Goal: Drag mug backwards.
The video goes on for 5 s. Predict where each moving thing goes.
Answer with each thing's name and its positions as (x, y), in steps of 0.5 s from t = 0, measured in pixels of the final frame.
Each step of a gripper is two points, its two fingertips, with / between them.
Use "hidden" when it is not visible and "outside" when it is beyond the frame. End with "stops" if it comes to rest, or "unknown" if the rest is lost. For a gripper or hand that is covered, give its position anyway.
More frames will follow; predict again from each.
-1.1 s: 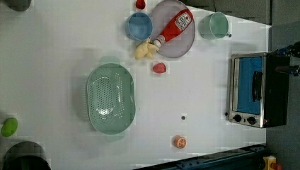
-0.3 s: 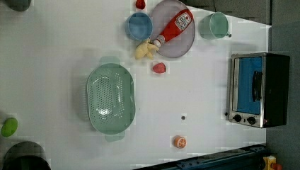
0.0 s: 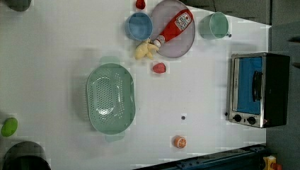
green mug: (214, 26) (214, 26) (214, 26) (214, 26) (213, 26) (211, 25) (211, 37) (211, 49) (211, 65) (209, 79) (208, 88)
black robot gripper: (287, 40)/(292, 65) (254, 37)/(259, 58) (238, 32)/(241, 53) (225, 29)/(225, 49) (211, 31)/(206, 48) (210, 33)/(206, 40) (211, 47)/(207, 54) (211, 59)/(209, 65) (210, 75)/(208, 82) (208, 89)/(208, 95) (207, 98)/(208, 105)

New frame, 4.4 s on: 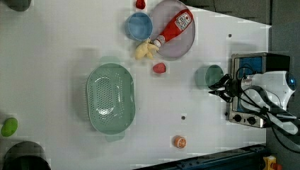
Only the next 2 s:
green mug: (210, 77) (208, 86) (207, 95) stops
black robot gripper: (208, 87)/(209, 93) (207, 96)/(208, 103) (206, 105)/(207, 113) (211, 104)/(217, 121) (258, 79)/(266, 102)

